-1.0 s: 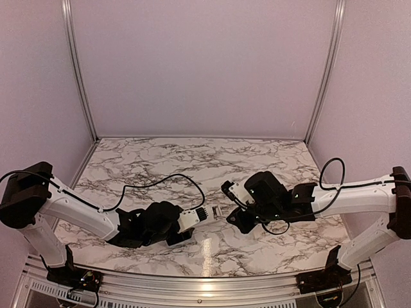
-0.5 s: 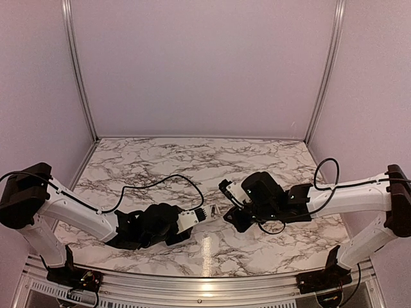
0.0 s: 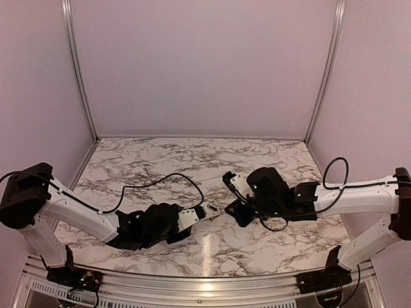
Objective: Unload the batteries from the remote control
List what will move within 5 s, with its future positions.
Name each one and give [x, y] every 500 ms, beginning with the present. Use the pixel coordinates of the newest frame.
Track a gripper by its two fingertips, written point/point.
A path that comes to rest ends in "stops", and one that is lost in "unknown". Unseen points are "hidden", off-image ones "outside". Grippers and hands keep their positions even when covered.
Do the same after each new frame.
white remote control: [201, 214] [200, 213] [200, 213] [199, 211] [189, 206] [170, 208] [160, 214] stops
black battery: [212, 207] [214, 212] [219, 225] [217, 235] stops
thin clear screwdriver: [236, 214] [234, 216] [234, 222] [238, 222] [246, 216] hidden hidden hidden hidden [243, 227] [243, 227]
robot's left gripper: [182, 209]/[190, 225] [182, 209]/[190, 225] [182, 208]/[190, 224] [181, 208]/[189, 224] [171, 206]/[183, 219] [154, 214]/[169, 220] [144, 222]/[160, 226] [145, 222]/[161, 225] [146, 222]/[162, 225] [146, 222]/[172, 225] [137, 200]/[164, 203]
robot's right gripper: [226, 210]/[228, 208] [225, 211]/[227, 210] [224, 219]/[226, 218] [227, 219]/[229, 218] [242, 211]/[244, 210] [250, 212]/[252, 212] [249, 216]/[251, 215] [248, 217]/[250, 217] [246, 220]/[251, 219] [243, 220]/[252, 218] [234, 196]/[260, 191]

